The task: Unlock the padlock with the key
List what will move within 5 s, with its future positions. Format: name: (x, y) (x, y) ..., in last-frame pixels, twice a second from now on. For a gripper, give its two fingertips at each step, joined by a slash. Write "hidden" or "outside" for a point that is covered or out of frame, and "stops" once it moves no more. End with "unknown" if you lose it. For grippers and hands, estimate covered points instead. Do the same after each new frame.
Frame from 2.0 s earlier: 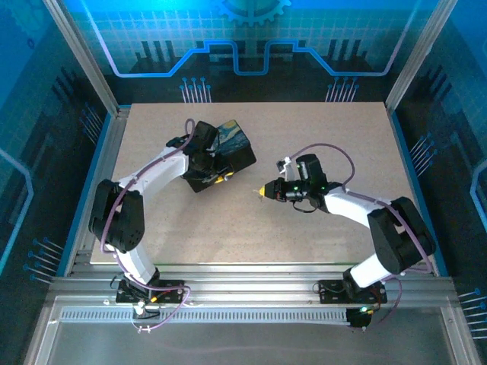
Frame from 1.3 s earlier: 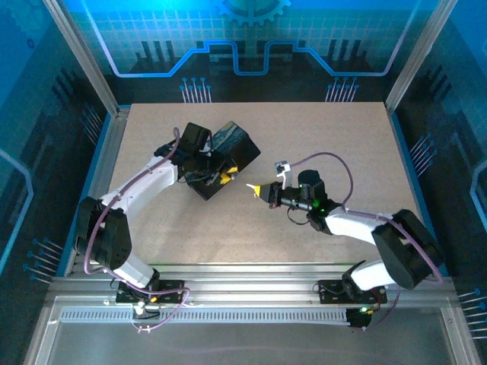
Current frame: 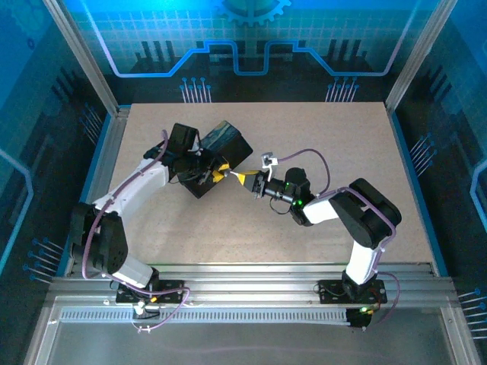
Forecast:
Starry Night patterned tin box: (211, 159) (211, 159) (211, 160) (211, 159) (211, 160) (210, 161) (210, 163) (212, 168) stops
small silver keys on a ring: (237, 176) (234, 177) (233, 176) (232, 174) (231, 174) (230, 176) (229, 178) (227, 180) stops
robot's right gripper: (240, 175)/(240, 175) (237, 177)/(237, 177) (237, 175)/(237, 175) (237, 173)/(237, 173) (233, 172)/(234, 172) (228, 171)/(230, 170) (243, 179)/(249, 174) (241, 178)/(244, 172) (232, 181)/(234, 175) (228, 185)/(229, 179) (227, 183)/(228, 178)

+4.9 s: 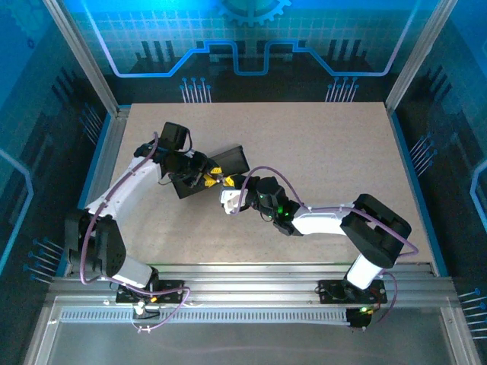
Starry Night patterned tin box: (210, 170) (208, 170) (207, 169) (207, 170) (208, 171) (207, 170) (206, 169) (205, 168) (203, 167) stops
small black padlock: (216, 176) (215, 176) (215, 175) (217, 173) (218, 171) (217, 167) (215, 165) stops
small silver keys on a ring: (224, 181) (224, 180) (224, 178) (225, 177) (228, 177) (228, 175) (225, 173) stops
robot's left gripper: (216, 179)/(220, 173) (215, 178)/(219, 172) (215, 178)/(218, 171) (220, 172)/(220, 171) (216, 172)/(220, 165) (192, 153)/(197, 145) (185, 166)/(192, 163) (189, 165)/(194, 163) (192, 165)/(196, 164) stops
robot's right gripper: (227, 183)/(228, 178) (224, 182)/(225, 176) (223, 179)/(224, 177) (229, 175)/(229, 174) (228, 175)/(229, 174) (230, 175)/(231, 174) (227, 171)/(227, 171) (225, 171)/(227, 170) (224, 171)/(228, 169) (226, 170)/(228, 169) (224, 173)/(225, 173)

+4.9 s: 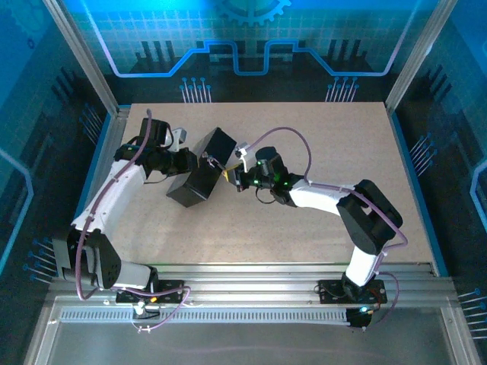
Starry Night patterned tin box: (201, 167) (199, 167) (196, 167) (189, 182) stops
small black padlock: (213, 162) (214, 167) (215, 165) (219, 189) stops
small silver keys on a ring: (223, 172) (221, 176) (222, 173) (216, 167) (229, 176) (253, 189) (258, 192) (258, 192) (258, 192) hidden hidden
robot's left gripper: (195, 166)/(198, 165) (193, 166)/(196, 165) (194, 167)/(196, 166) (206, 191)/(210, 190) (197, 184)/(201, 182) (189, 179)/(193, 176) (179, 177)/(186, 173) (172, 178)/(180, 174) (171, 181)/(178, 176) stops
robot's right gripper: (225, 172)/(226, 172) (223, 175)/(223, 175) (224, 172)/(224, 173) (216, 165)/(216, 165) (229, 175)/(229, 175) (259, 184)/(264, 185) (242, 189)/(250, 184) (217, 202)/(225, 191) (215, 202)/(222, 193) (222, 196)/(225, 193) (221, 196)/(226, 191)

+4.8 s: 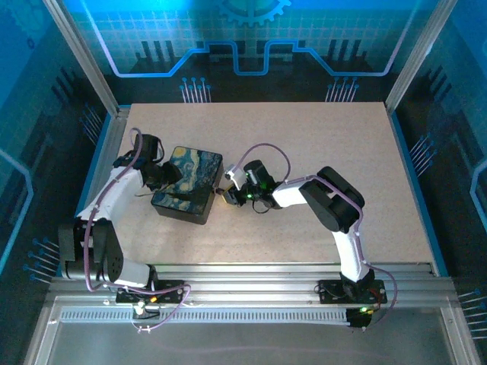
Starry Night patterned tin box: (187, 185) (187, 185) (187, 184) (187, 183) (191, 182) (198, 182) (202, 180) (201, 177) (198, 174) (194, 171) (192, 170)
small black padlock: (218, 191) (218, 190) (217, 190) (217, 189) (220, 190) (225, 191) (231, 190) (232, 185) (230, 178) (227, 172) (224, 168)
robot's left gripper: (171, 183)/(178, 178) (172, 183)/(179, 178) (172, 184)/(179, 179) (172, 184)/(179, 180) (177, 188)/(184, 184) (181, 185)/(188, 181) (185, 184)/(191, 180) (187, 183)/(194, 179) (186, 181)/(193, 177) stops
robot's right gripper: (223, 195)/(226, 192) (218, 190)/(222, 186) (218, 192)/(223, 187) (219, 193)/(220, 191) (222, 198)/(223, 197) (228, 197)/(229, 197) (236, 197)/(237, 197) (235, 190)/(236, 191) (232, 180)/(233, 181) (230, 174)/(231, 175) (226, 166)/(227, 167)

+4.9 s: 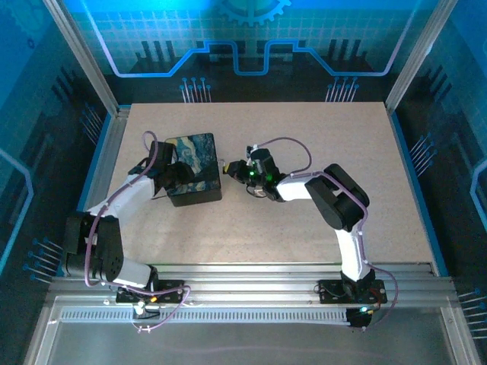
small black padlock: (224, 167) (226, 170) (228, 173) (226, 166) (238, 164) (258, 163) (270, 171) (282, 179) stops
robot's left gripper: (185, 179)/(191, 176) (183, 180)/(194, 174) (177, 175)/(189, 170) (176, 169)/(187, 166) (177, 168)/(188, 165) (179, 169)/(191, 165) (176, 158)/(202, 151) (158, 175)/(184, 173) (157, 167)/(183, 166) stops
robot's right gripper: (227, 168)/(228, 169) (227, 170)/(228, 170) (232, 174)/(233, 175) (229, 166)/(230, 167) (239, 168)/(240, 168) (269, 167)/(270, 167) (287, 168)/(308, 174) (314, 181)/(341, 180) (312, 177)/(337, 173) stops

